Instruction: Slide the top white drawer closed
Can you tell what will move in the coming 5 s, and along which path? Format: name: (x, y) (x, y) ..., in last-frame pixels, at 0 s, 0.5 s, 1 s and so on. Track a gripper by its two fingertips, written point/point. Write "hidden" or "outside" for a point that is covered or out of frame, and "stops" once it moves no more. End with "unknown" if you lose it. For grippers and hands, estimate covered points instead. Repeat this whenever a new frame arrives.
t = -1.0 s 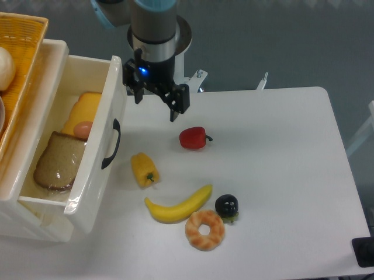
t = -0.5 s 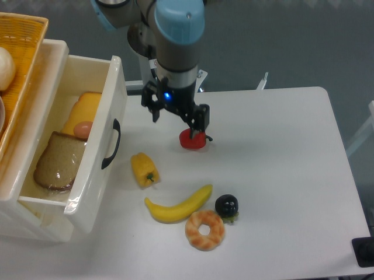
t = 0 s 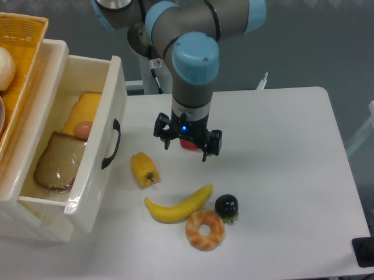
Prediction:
white drawer with black handle: (75, 139) (75, 139) (75, 139) (75, 139) (74, 139) (72, 138) (66, 137) (58, 135) (51, 134) (46, 133) (42, 132)
brown bread slice: (59, 162) (59, 162) (59, 162) (59, 162) (59, 162) (57, 161) (51, 160) (42, 159) (35, 158) hidden hidden
yellow-orange toast slice: (85, 117) (85, 117) (85, 117) (85, 117) (85, 117) (83, 116) (77, 115) (68, 114) (60, 113) (54, 112) hidden
brown egg: (84, 130) (84, 130) (84, 130) (84, 130) (84, 130) (82, 130) (76, 129) (69, 128) hidden hidden hidden
gripper: (204, 159)/(169, 149) (215, 162)/(181, 155) (195, 168)/(162, 162) (180, 170)/(148, 163) (166, 169)/(134, 161) (156, 170)/(125, 160) (151, 170)/(120, 159) (143, 170)/(111, 158) (135, 170)/(103, 157) (129, 170)/(97, 156) (125, 170)/(93, 155)

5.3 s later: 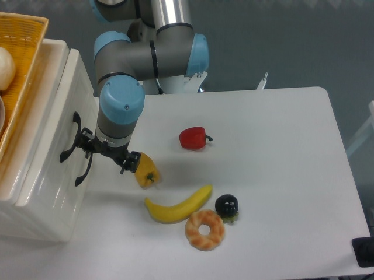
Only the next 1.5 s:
gripper: (121, 170)/(90, 155) (121, 170)/(89, 155) (125, 173)/(93, 158) (155, 184)/(125, 164)

